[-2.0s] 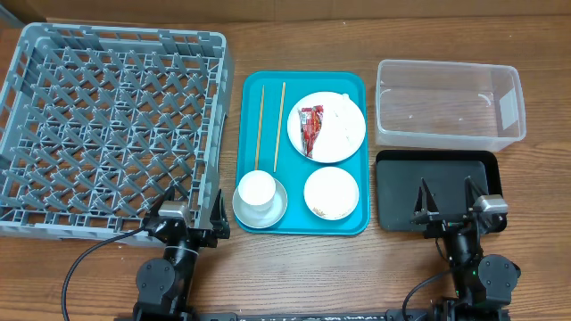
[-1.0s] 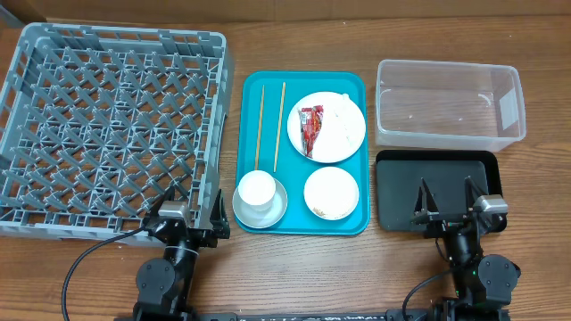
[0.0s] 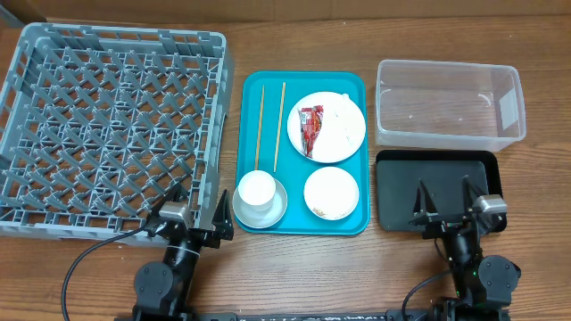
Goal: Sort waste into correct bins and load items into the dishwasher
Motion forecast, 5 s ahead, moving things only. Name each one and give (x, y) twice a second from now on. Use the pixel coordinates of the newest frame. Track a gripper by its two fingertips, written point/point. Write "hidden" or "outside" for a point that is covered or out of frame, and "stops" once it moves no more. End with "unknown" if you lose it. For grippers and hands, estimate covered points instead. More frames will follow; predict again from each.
white cup: (257, 189) (257, 189) (257, 189) (257, 189) (257, 189) (263, 177) (272, 158) (282, 139) stops
robot's left gripper: (181, 185)/(226, 191) (173, 163)/(226, 181) (195, 150)/(243, 155) (161, 150)/(211, 141) (151, 151)/(198, 138) (153, 154)/(200, 141) (170, 146)/(214, 140) (239, 119)/(244, 119) (272, 128)/(269, 128) (280, 132)/(277, 133) (278, 135)/(278, 136)
robot's right gripper: (419, 181)/(464, 176) (424, 176)/(466, 162) (402, 114)/(432, 123) (280, 182)/(316, 180) (272, 183)/(292, 182) (279, 186)/(280, 186) (297, 153)/(297, 153) (311, 122)/(311, 122) (298, 120)/(298, 120) (294, 123)/(295, 117) (304, 122)/(312, 102)

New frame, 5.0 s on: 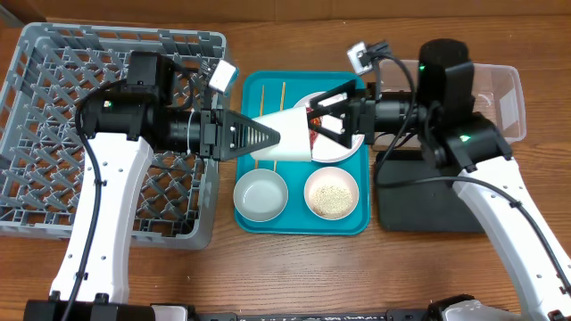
white cup: (282, 136) (187, 164) (161, 205) (166, 216) (178, 218) stops
red wrapper: (310, 128) (310, 128) (310, 128) (310, 128) (310, 128) (310, 128) (310, 128) (315, 127) (345, 109) (383, 110) (399, 110)
robot's left gripper: (278, 135)/(278, 136) (164, 174)/(191, 162) (140, 212)/(168, 196) (149, 217)/(189, 193) (150, 205)/(187, 184) (129, 150)/(175, 137) (161, 148)/(205, 154) (152, 157)/(207, 175) (145, 155)/(201, 169) stops
robot's right gripper: (304, 122)/(312, 102) (325, 134)/(345, 136) (302, 165)/(336, 159) (302, 162)/(337, 155) (303, 160)/(338, 154) (289, 162)/(328, 152) (297, 117)/(328, 118) (317, 136)/(317, 136) (383, 84)/(383, 84) (399, 102)/(422, 109) (329, 100)/(354, 99)

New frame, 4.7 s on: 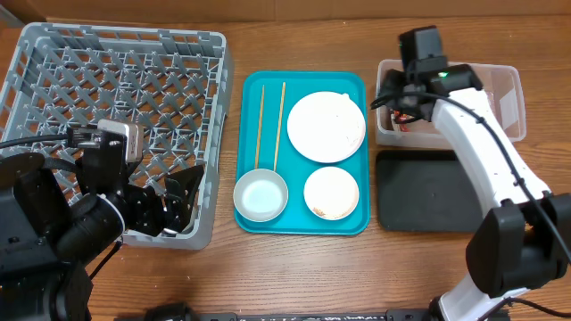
crumpled white napkin: (345, 119) hidden hidden hidden (413, 123) (417, 123) (418, 123) (418, 123) (418, 123) (418, 123) hidden
pale pink bowl: (331, 193) (331, 193) (331, 193) (331, 193) (331, 193) (331, 193) (331, 193) (332, 193) (333, 193) (336, 194) (366, 176)
white rice: (332, 199) (332, 199) (332, 199) (332, 199) (332, 199) (332, 199) (332, 199) (333, 199) (334, 200) (337, 201) (368, 184)
robot's right gripper: (379, 93)/(401, 99) (329, 108)/(353, 106) (342, 125)/(342, 125) (360, 93)/(360, 93) (382, 108)/(407, 110) (306, 166)/(331, 158) (308, 202)/(316, 199) (303, 204)/(313, 200) (307, 205)/(309, 204) (311, 206)/(312, 206) (321, 188)/(321, 188)

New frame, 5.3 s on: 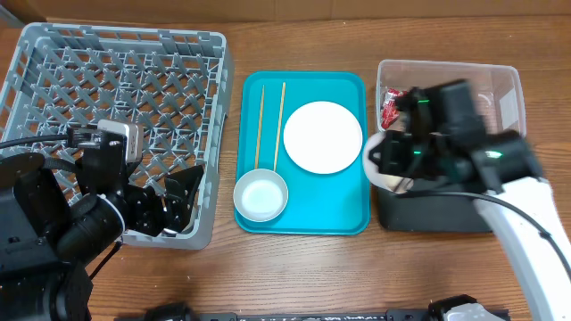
pale pink bowl: (389, 162) (412, 178) (403, 184) (420, 171) (418, 171) (414, 172) (402, 176) (372, 185) (341, 195) stops
white rice: (393, 171) (423, 192) (418, 205) (429, 202) (429, 201) (429, 200) (429, 198) (431, 194) (433, 190) stops
robot's right gripper: (374, 157)/(374, 157) (402, 180)/(402, 180) (405, 173)/(405, 173) (424, 163)/(424, 163) (430, 156)/(430, 156) (432, 158)/(432, 158) (384, 188)/(384, 188) (318, 194)/(318, 194) (308, 206)/(327, 199) (275, 176)/(318, 156) (347, 165)/(400, 144)

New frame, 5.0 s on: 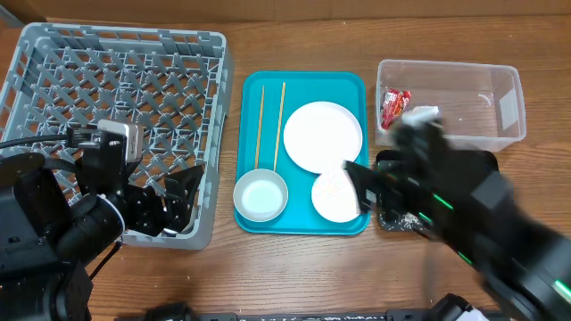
pale pink bowl: (339, 195) (339, 195) (339, 195) (339, 195) (339, 195) (339, 195) (339, 195) (339, 195) (339, 195) (334, 192) (291, 166)
robot's left gripper: (144, 155)/(200, 169) (144, 155)/(200, 169) (145, 153)/(200, 166) (145, 151)/(200, 164) (145, 151)/(200, 164) (157, 150)/(208, 157) (242, 178)/(285, 186) (301, 177)/(327, 187) (304, 182)/(319, 187) (310, 185)/(311, 185) (266, 142)/(266, 142)
robot's right gripper: (356, 166)/(411, 144) (472, 167)/(540, 170) (417, 189)/(467, 180) (409, 185)/(458, 174) stops

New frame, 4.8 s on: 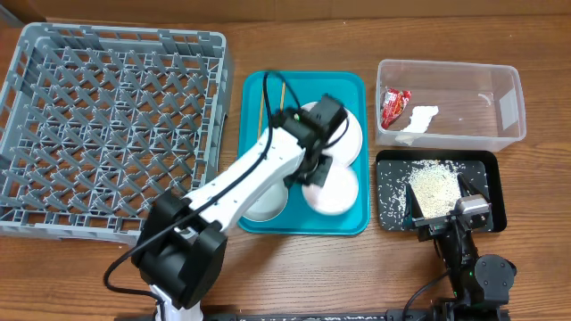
pale pink bowl: (330, 188) (232, 134) (173, 109) (105, 108) (92, 106) (107, 101) (113, 103) (118, 105) (116, 106) (132, 107) (148, 118)
robot's left gripper: (303, 176)/(303, 176) (199, 120)/(200, 120) (153, 108)/(153, 108) (88, 107)/(88, 107) (87, 104)/(87, 104) (97, 105)/(97, 105) (94, 97)/(95, 97) (108, 104)/(108, 104) (109, 107)/(109, 107) (121, 106)/(123, 106) (139, 99)/(164, 108)

